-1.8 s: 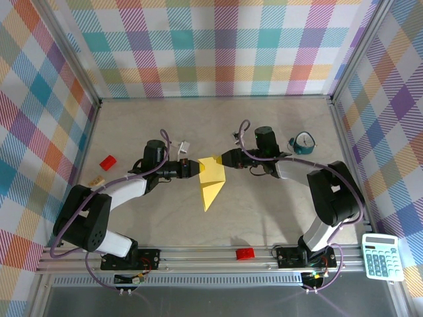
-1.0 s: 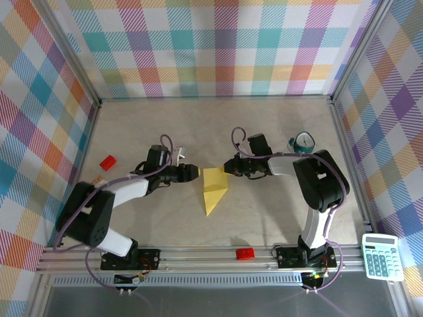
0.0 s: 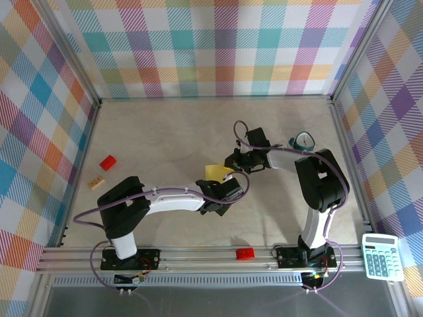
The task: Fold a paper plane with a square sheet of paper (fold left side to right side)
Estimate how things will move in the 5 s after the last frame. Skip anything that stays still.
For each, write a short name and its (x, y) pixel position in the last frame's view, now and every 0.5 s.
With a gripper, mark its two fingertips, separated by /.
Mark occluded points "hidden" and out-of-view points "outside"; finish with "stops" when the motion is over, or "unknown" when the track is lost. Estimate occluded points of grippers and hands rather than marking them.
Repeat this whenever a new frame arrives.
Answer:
yellow folded paper: (217, 184) (218, 183) (218, 183) (218, 183) (216, 180) (216, 178) (217, 176) (218, 174) stops
robot's left gripper: (215, 194)/(224, 202) (213, 195)/(217, 199) (214, 197)/(215, 197) (212, 198)/(212, 198) (213, 191)/(213, 191) (215, 186)/(215, 186) (218, 184)/(218, 184) (219, 183)/(219, 183) stops
robot's right gripper: (224, 167)/(224, 168) (224, 168)/(224, 168) (224, 168)/(224, 168) (232, 159)/(237, 162) (244, 164)/(250, 167) (241, 170)/(247, 173) (232, 173)/(237, 176) (223, 168)/(228, 171) (221, 168)/(226, 170) stops

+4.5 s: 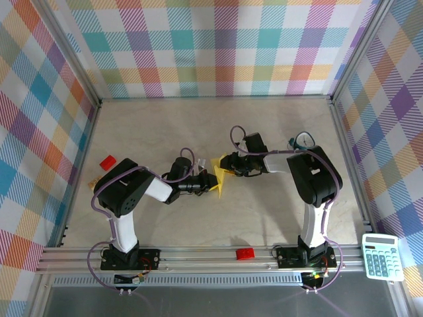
robot's left gripper: (220, 182)/(220, 182) (219, 182)/(220, 181) (211, 179)/(216, 176) (213, 174)/(218, 171) (215, 174)/(217, 173) (215, 175)/(215, 174) stops

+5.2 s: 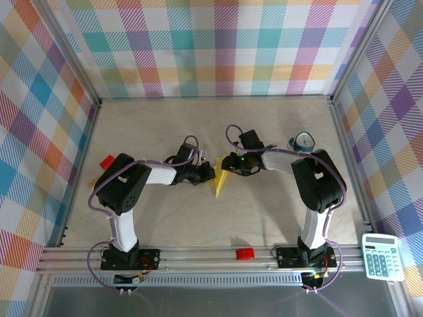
robot's left gripper: (216, 176)/(216, 176) (216, 176)/(216, 176) (216, 176)/(217, 176) (216, 176)/(217, 176) (216, 176)/(217, 176) (214, 168)/(215, 168) (223, 181)/(223, 181) (220, 184)/(220, 184) stops
robot's right gripper: (224, 169)/(229, 170) (219, 162)/(222, 163) (221, 167)/(224, 168) (222, 169)/(226, 170) (225, 171)/(226, 171) (226, 172)/(227, 172) (226, 172)/(226, 172) (227, 172)/(227, 172) (227, 173)/(227, 173) (227, 173)/(227, 173) (226, 168)/(227, 168)

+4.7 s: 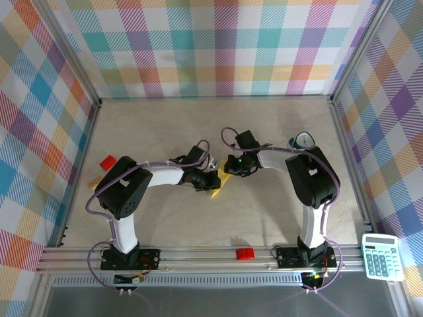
robot's right gripper: (227, 172)/(227, 172) (225, 172)/(225, 172) (223, 178)/(223, 178) (223, 179)/(223, 179) (225, 178)/(225, 178) (226, 177)/(226, 177) (231, 170)/(232, 170) (236, 162)/(236, 162) (227, 167)/(227, 167) (232, 163)/(232, 163) (241, 151)/(242, 151)

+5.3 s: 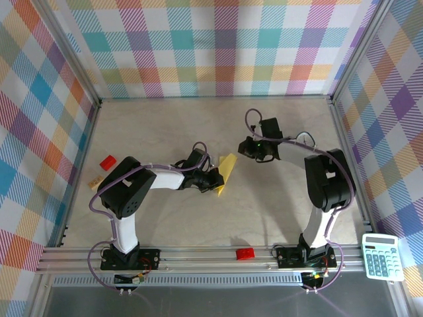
robot's left gripper: (223, 184)/(223, 184) (224, 184)/(224, 184) (220, 183)/(220, 183) (225, 186)/(225, 186) (228, 190)/(228, 190) (226, 192)/(226, 192) (226, 193)/(226, 193) (226, 193)/(226, 193) (222, 200)/(222, 200) (226, 183)/(226, 183) (228, 184)/(228, 184)
robot's right gripper: (239, 152)/(239, 152) (223, 171)/(224, 171) stops

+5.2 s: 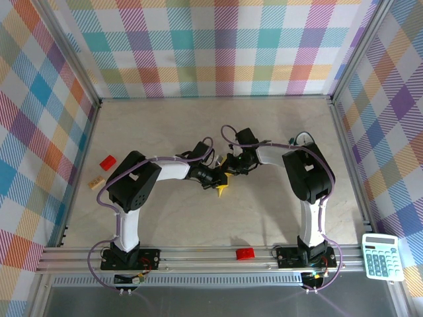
robot's left gripper: (228, 185)/(228, 185) (227, 187)/(227, 187) (223, 191)/(223, 191) (221, 193)/(221, 193) (218, 196)/(219, 196) (215, 199)/(216, 199) (205, 180)/(209, 179) (187, 167)/(199, 166) (168, 164)/(189, 163) (162, 167)/(183, 165) (161, 167)/(183, 166)
robot's right gripper: (224, 174)/(224, 174) (224, 173)/(224, 173) (223, 174)/(223, 174) (223, 175)/(223, 175) (223, 175)/(223, 175) (222, 173)/(222, 173) (225, 163)/(228, 163) (219, 171)/(233, 170) (217, 172)/(238, 170) (216, 167)/(238, 166) (219, 169)/(236, 168)

